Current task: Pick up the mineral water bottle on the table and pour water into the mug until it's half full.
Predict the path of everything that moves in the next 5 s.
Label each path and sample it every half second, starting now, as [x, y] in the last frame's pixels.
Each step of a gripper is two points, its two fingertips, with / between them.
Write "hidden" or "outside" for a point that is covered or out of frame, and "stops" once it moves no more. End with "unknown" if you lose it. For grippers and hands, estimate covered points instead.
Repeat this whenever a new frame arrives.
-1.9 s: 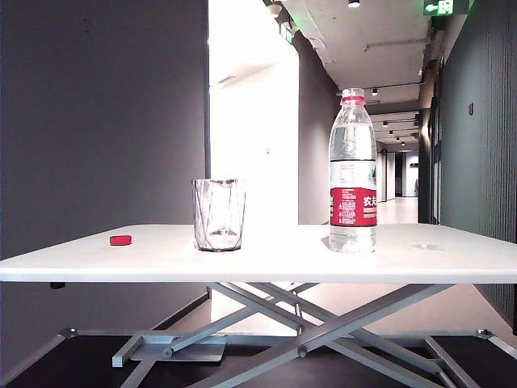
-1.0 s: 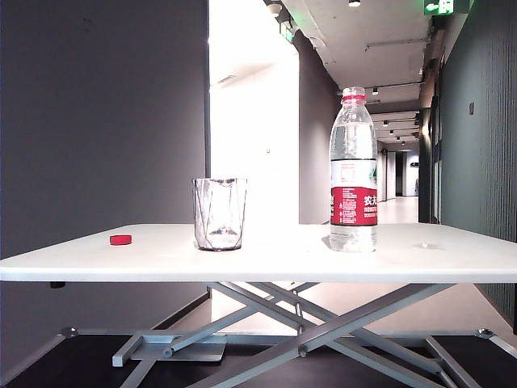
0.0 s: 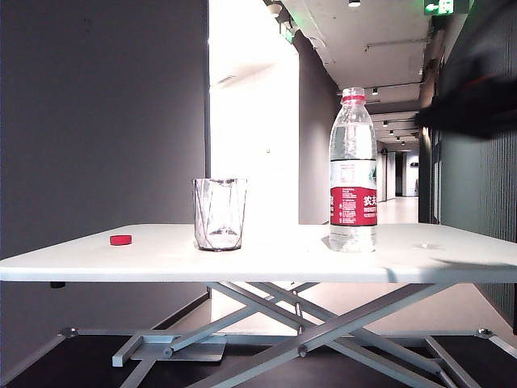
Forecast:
robot's right gripper: [415, 119]/[465, 117] [349, 163]/[392, 158] [348, 157]/[389, 153] [342, 163]/[378, 162] [336, 172]/[371, 170] [334, 176]/[369, 174] [335, 180]/[371, 178] [338, 180]/[369, 178] [340, 179]/[364, 178] [341, 179]/[361, 178] [342, 175]/[359, 174]

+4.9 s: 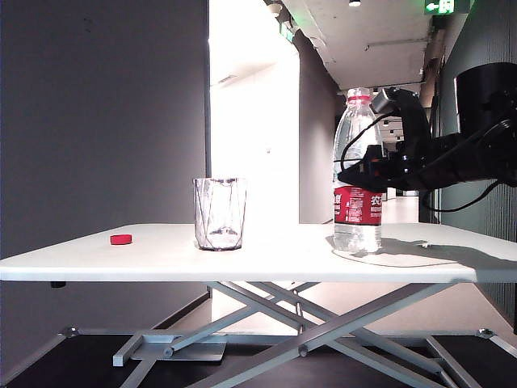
clear water bottle with red label: [358, 173] [344, 170] [327, 172] [320, 174] [317, 176] [314, 175] [311, 178] [305, 181] [305, 179] [309, 172] [312, 166]
robot's right gripper: [342, 177]/[360, 176] [329, 176]/[345, 172] [313, 177]/[331, 172] [285, 170]/[301, 160] [308, 187]/[321, 172] [304, 188]/[314, 171] [304, 201]/[312, 182] [300, 199]/[305, 178] [306, 196]/[306, 174] [309, 188]/[308, 166] [314, 181]/[311, 158]

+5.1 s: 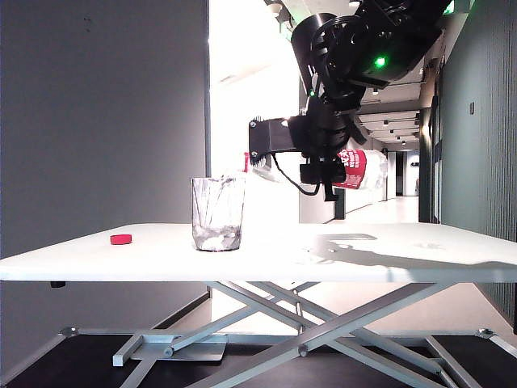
clear water bottle with red label: [313, 166] [311, 163] [305, 163] [304, 166] [284, 156] [296, 147] [317, 155] [315, 164] [312, 172] stops
robot's left gripper: [4, 150]/[4, 150] [4, 150]/[4, 150] [4, 150]/[4, 150] [4, 150]/[4, 150] [4, 152]/[4, 152] [3, 158]/[3, 158] [3, 158]/[3, 158] [7, 156]/[7, 156] [7, 156]/[7, 156] [7, 156]/[7, 156] [7, 160]/[7, 160]
robot's right gripper: [315, 181]/[312, 158] [313, 177]/[309, 154] [308, 177]/[304, 154] [305, 179]/[305, 156] [279, 178]/[291, 161] [282, 154]/[299, 151] [299, 157]/[315, 156] [299, 175]/[314, 175] [294, 174]/[312, 174] [288, 173]/[311, 174] [317, 172]/[335, 177]

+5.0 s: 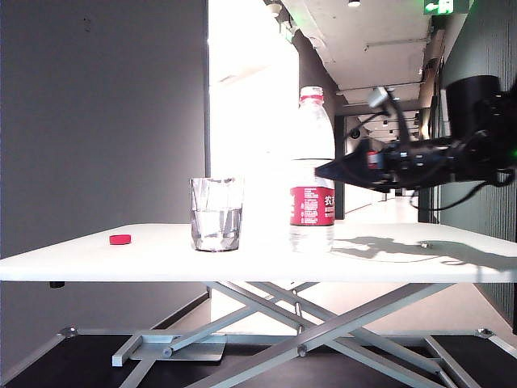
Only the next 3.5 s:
robot's left gripper: [7, 160]/[7, 160] [7, 160]/[7, 160] [8, 160]/[8, 160] [8, 160]/[8, 160] outside outside outside outside
robot's right gripper: [316, 172]/[334, 177] [354, 166]/[357, 169] [439, 159]/[440, 159] [512, 152]/[513, 152] outside outside outside outside

